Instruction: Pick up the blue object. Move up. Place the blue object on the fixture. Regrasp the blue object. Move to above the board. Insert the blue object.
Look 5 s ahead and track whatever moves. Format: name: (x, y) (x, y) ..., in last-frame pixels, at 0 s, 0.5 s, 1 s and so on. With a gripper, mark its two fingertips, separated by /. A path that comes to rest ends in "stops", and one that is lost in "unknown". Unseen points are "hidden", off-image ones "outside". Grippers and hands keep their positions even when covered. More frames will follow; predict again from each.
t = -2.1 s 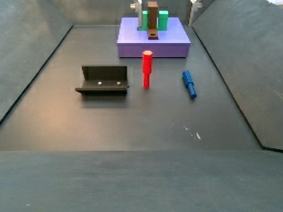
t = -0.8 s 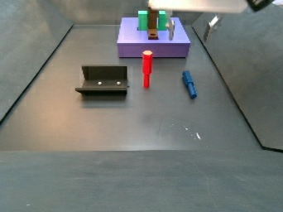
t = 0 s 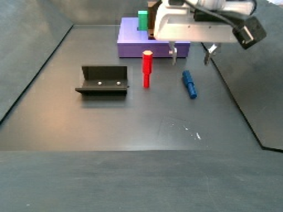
blue peg: (189, 84) (189, 84) (189, 84) (188, 84) (186, 83) (186, 81) (187, 76) (189, 71) (184, 58) (176, 43) (169, 27)
gripper: (173, 62)/(203, 63) (172, 72)/(200, 73) (169, 75)/(197, 76) (170, 76)/(198, 77) (176, 75)/(189, 76) (176, 75)/(189, 76) (175, 77)/(188, 78) (176, 68)/(190, 68) (178, 57)/(192, 58) (174, 36)/(190, 36) (158, 16)/(175, 17)

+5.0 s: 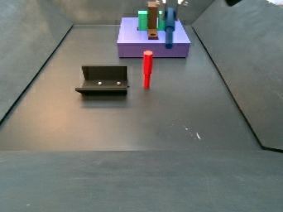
blue peg: (169, 27) (151, 22) (137, 29) (122, 35) (111, 54) (103, 66) stops
gripper: (158, 16)/(175, 17) (143, 8)/(160, 10) (126, 6)/(142, 9) (115, 20)/(131, 22) (103, 42)/(118, 43) (94, 52)/(109, 53) (95, 56)/(109, 57) (86, 55)/(117, 58) (77, 43)/(110, 46) (67, 42)/(101, 46) (56, 43)/(91, 46)

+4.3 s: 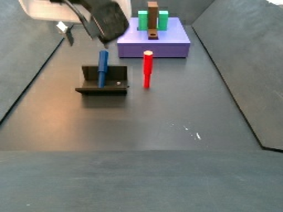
gripper: (70, 42)/(104, 45) (60, 43)/(94, 46) (60, 45)/(95, 46) (68, 41)/(104, 43) (76, 40)/(110, 45) (82, 50)/(114, 55) (85, 56)/(117, 61) (93, 60)/(113, 62) (94, 58)/(108, 60) stops

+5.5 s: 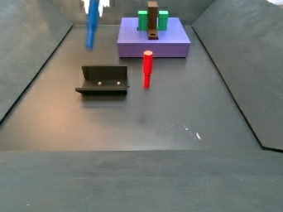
gripper: (84, 13)/(101, 17) outside outside outside outside outside outside outside outside outside outside

